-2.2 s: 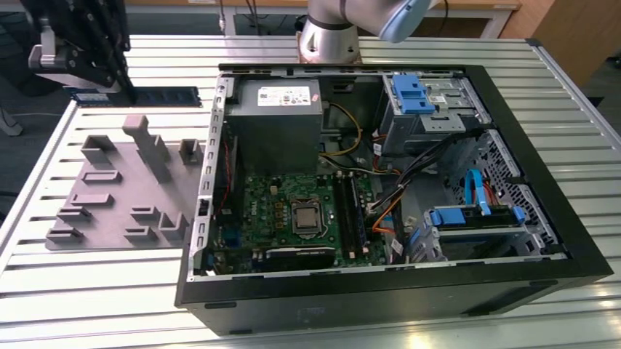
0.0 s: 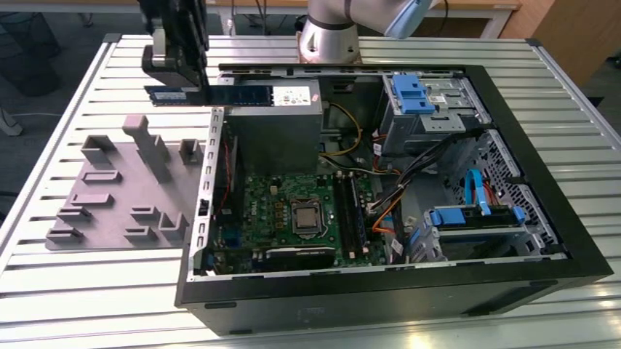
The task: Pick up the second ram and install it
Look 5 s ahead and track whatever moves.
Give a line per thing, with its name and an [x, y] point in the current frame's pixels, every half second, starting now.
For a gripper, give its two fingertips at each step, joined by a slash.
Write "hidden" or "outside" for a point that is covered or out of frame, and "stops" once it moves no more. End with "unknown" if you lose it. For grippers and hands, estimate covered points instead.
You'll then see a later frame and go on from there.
blue RAM stick: [210, 96] [214, 96] [215, 96] [217, 96] [222, 96] [229, 96] [236, 95] [244, 95] [252, 95] stops
gripper: [206, 108]/[206, 111] [209, 108]/[209, 111] [209, 108]/[209, 111] [210, 108]/[210, 111] [215, 108]/[214, 111] [222, 108]/[221, 111] [229, 108]/[229, 111] [237, 108]/[236, 111] [244, 108]/[244, 111] stops

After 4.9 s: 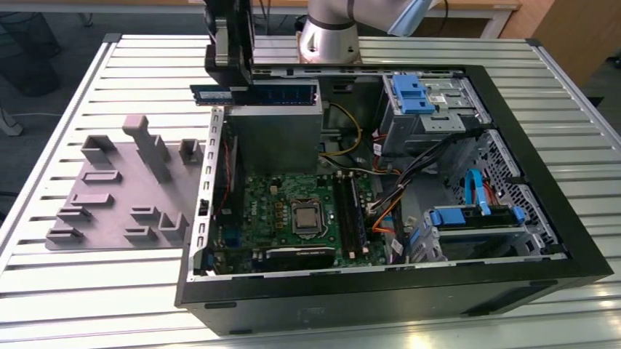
blue RAM stick: [254, 95] [254, 95] [254, 95] [258, 95] [269, 95] [286, 95] [303, 94] [314, 94] [319, 94] stops
gripper: [246, 108]/[246, 111] [246, 108]/[246, 111] [246, 108]/[246, 111] [248, 108]/[247, 111] [260, 108]/[260, 111] [278, 108]/[278, 110] [296, 107]/[296, 110] [306, 107]/[306, 109] stops

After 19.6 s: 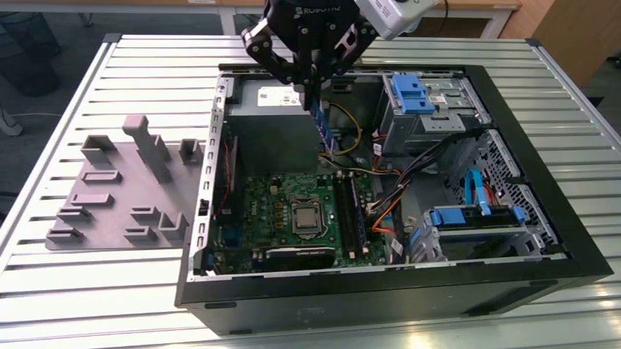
blue RAM stick: [316, 111] [316, 111] [316, 113] [318, 115] [318, 115] [318, 115] [318, 115] [318, 116] [320, 120] [321, 122] [322, 124]
gripper: [311, 114]/[308, 114] [311, 114]/[308, 115] [311, 116]/[308, 116] [316, 117]/[312, 117] [316, 117]/[312, 117] [316, 117]/[312, 117] [316, 117]/[312, 117] [315, 117]/[312, 117] [316, 121]/[313, 122] stops

